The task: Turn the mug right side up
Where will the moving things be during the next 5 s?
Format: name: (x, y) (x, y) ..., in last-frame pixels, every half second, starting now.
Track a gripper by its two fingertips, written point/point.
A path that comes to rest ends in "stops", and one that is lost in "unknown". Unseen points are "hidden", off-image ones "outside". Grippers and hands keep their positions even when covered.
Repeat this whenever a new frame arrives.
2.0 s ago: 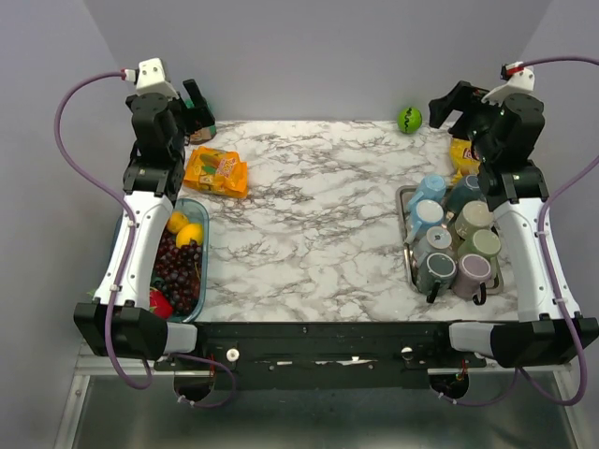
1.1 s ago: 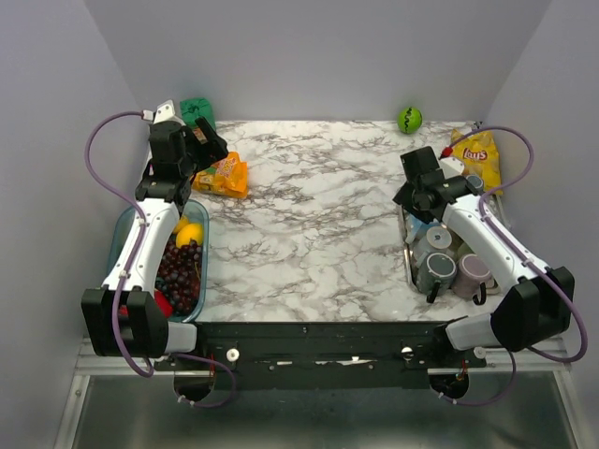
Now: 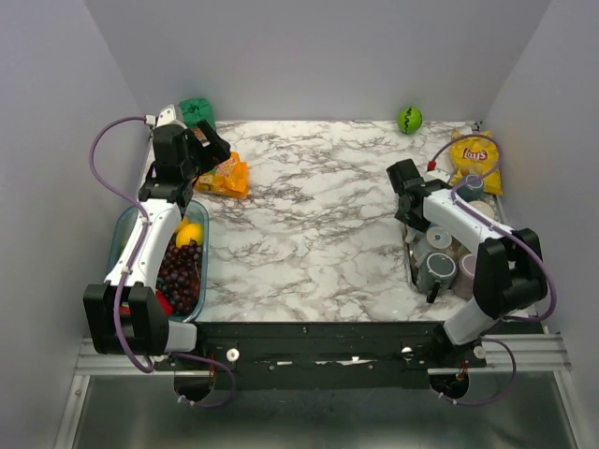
blue and white mug: (424, 220) (424, 220) (422, 217) (417, 204) (386, 161) (346, 98) (330, 85) (333, 86) (335, 94) (332, 111) (305, 135)
robot's left gripper: (202, 157)/(227, 144) (203, 158)/(228, 144) (204, 158)/(229, 145) (209, 162)/(233, 149) (245, 150)/(266, 143) (311, 135)/(322, 134) (328, 114)/(328, 112) (331, 117)/(330, 114) (329, 117)/(329, 116) (318, 131)/(320, 130) (270, 161)/(273, 162)
robot's right gripper: (409, 220)/(422, 227) (415, 226)/(421, 230) (418, 226)/(418, 226) (421, 218)/(421, 218) (385, 173)/(385, 173) (349, 112)/(349, 112) (336, 108)/(336, 108) (333, 113)/(333, 113) (335, 120)/(335, 120) (326, 145)/(338, 149) (336, 165)/(360, 174)

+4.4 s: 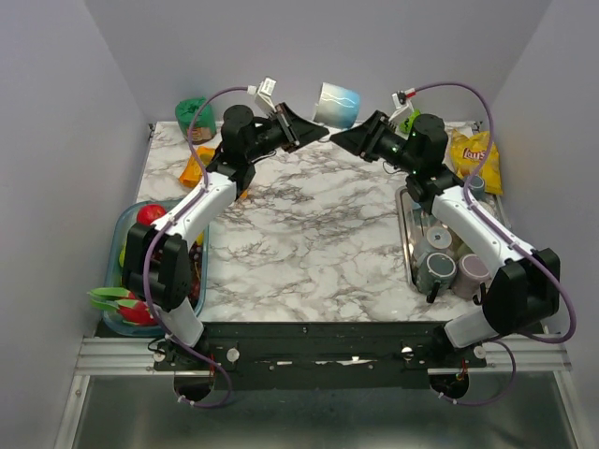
blue and white mug: (337, 107) (311, 130) (284, 154) (263, 173) stops
light blue faceted mug: (430, 197) (430, 197) (430, 197) (430, 197) (430, 197) (430, 197) (431, 199) (431, 200) (434, 200) (436, 204) (423, 178)
robot's left gripper: (324, 129)/(325, 129) (276, 158)/(278, 158) (262, 183)/(265, 183) (254, 183)/(265, 184) (248, 168)/(275, 169) (250, 153)/(279, 153) (253, 154)/(282, 154) (251, 155)/(280, 155) (249, 156)/(279, 155) (249, 156)/(279, 155) (258, 158)/(286, 157)
robot's right gripper: (330, 138)/(337, 141) (334, 161)/(356, 170) (344, 176)/(368, 185) (358, 186)/(386, 195) (400, 198)/(430, 210) (413, 197)/(435, 216) (418, 191)/(433, 209) (423, 193)/(434, 209) (426, 200)/(428, 204) (426, 201)/(426, 201) (422, 187)/(422, 187)

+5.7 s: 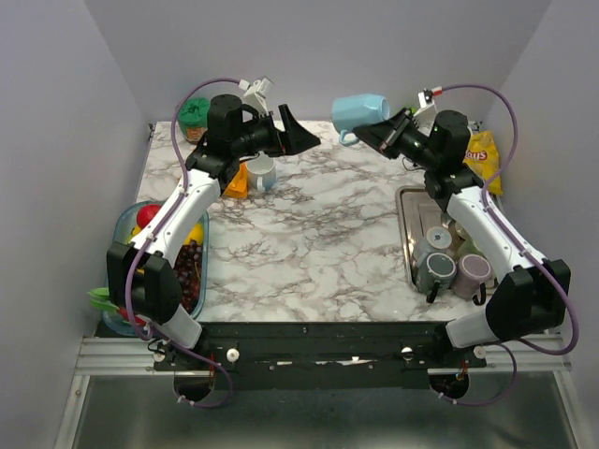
light blue faceted mug: (360, 114) (339, 81) (333, 84) (330, 85) (331, 87) (318, 117) (301, 144) (297, 160) (293, 166) stops
robot's left gripper: (300, 141)/(318, 139) (316, 119)/(324, 112) (320, 114)/(321, 107) (323, 110)/(323, 108) (324, 113)/(324, 112) (309, 128)/(311, 127) (294, 150)/(298, 150) (292, 177)/(295, 177) (289, 175)/(294, 175) (279, 174)/(305, 174) (279, 153)/(308, 152)
robot's right gripper: (355, 133)/(355, 133) (335, 105)/(335, 105) (330, 107)/(330, 107) (325, 108)/(325, 108) (328, 112)/(328, 112) (334, 131)/(351, 140) (349, 149)/(374, 161) (371, 163)/(398, 174) (382, 179)/(411, 191) (412, 212)/(442, 227) (420, 240)/(451, 256)

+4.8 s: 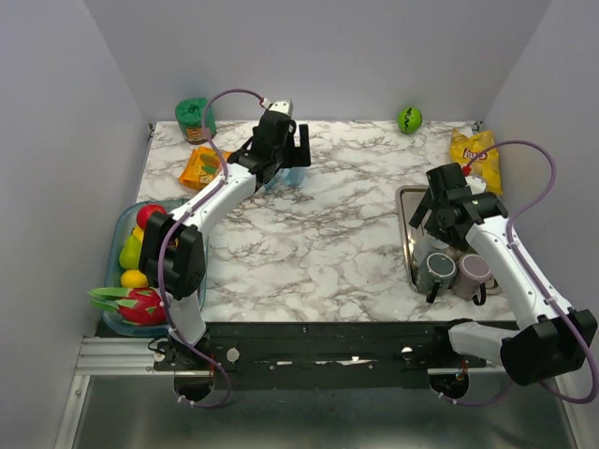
pale grey footed mug: (432, 245) (432, 245) (431, 244) (431, 243) (431, 241) (431, 238) (426, 228) (424, 224) (425, 224) (425, 220) (427, 207)
robot's right gripper: (420, 227)/(451, 243) (419, 243)/(446, 257) (420, 235)/(443, 247) (421, 238)/(446, 250) (423, 236)/(447, 246) (423, 231)/(446, 240) (417, 213)/(439, 222) (415, 215)/(438, 228) (417, 224)/(428, 231) (422, 226)/(422, 226) (421, 212)/(421, 212)

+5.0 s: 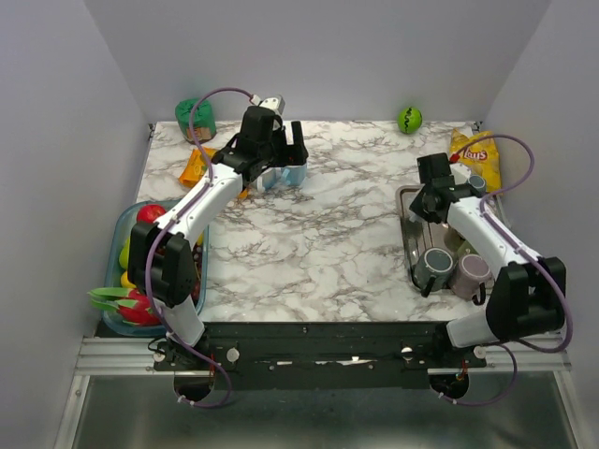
pale grey footed mug: (427, 207) (394, 139) (381, 78) (367, 74) (365, 74) (365, 76) (361, 102) (339, 130) (330, 153) (326, 167) (325, 169)
robot's left gripper: (278, 155)/(306, 154) (311, 142)/(333, 143) (336, 112)/(347, 112) (352, 101)/(354, 95) (354, 99)/(355, 96) (355, 100)/(355, 99) (344, 114)/(346, 112) (329, 138)/(331, 138) (327, 164)/(330, 164) (321, 173)/(324, 173) (318, 174)/(325, 175)
robot's right gripper: (421, 211)/(421, 211) (392, 154)/(392, 154) (379, 100)/(379, 100) (364, 97)/(364, 97) (362, 98)/(362, 98) (359, 102)/(359, 102) (354, 123)/(364, 128) (374, 145)/(390, 153) (383, 161)/(401, 170) (387, 169)/(405, 178) (389, 175)/(408, 185)

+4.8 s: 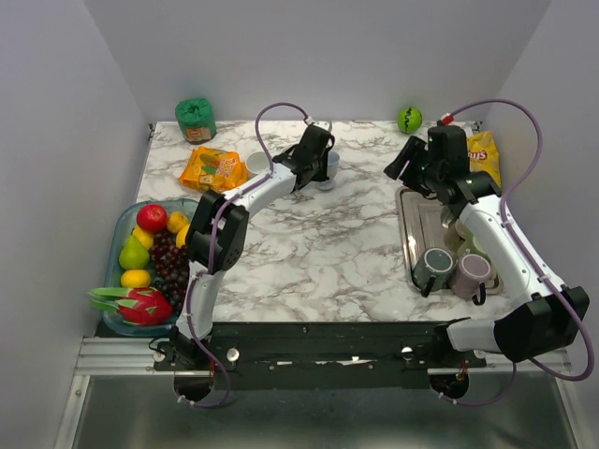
dark grey-green mug: (433, 269) (433, 269) (433, 269) (433, 269) (433, 268) (433, 266) (433, 261) (434, 256) (436, 249) (430, 203) (415, 119)
robot's left gripper: (320, 173)/(323, 173) (313, 180)/(326, 182) (307, 177)/(333, 181) (302, 175)/(330, 180) (300, 178)/(328, 182) (299, 179)/(328, 183) (298, 179)/(327, 183) (297, 178)/(326, 182) (297, 178)/(326, 182) (305, 167)/(333, 171) (342, 137)/(361, 140)
robot's right gripper: (387, 170)/(406, 179) (395, 192)/(416, 203) (407, 224)/(436, 237) (425, 265)/(455, 280) (426, 278)/(445, 288) (427, 275)/(437, 280) (428, 276)/(434, 280) (428, 266)/(437, 270) (433, 263)/(433, 263) (430, 221)/(430, 221) (407, 134)/(407, 134)

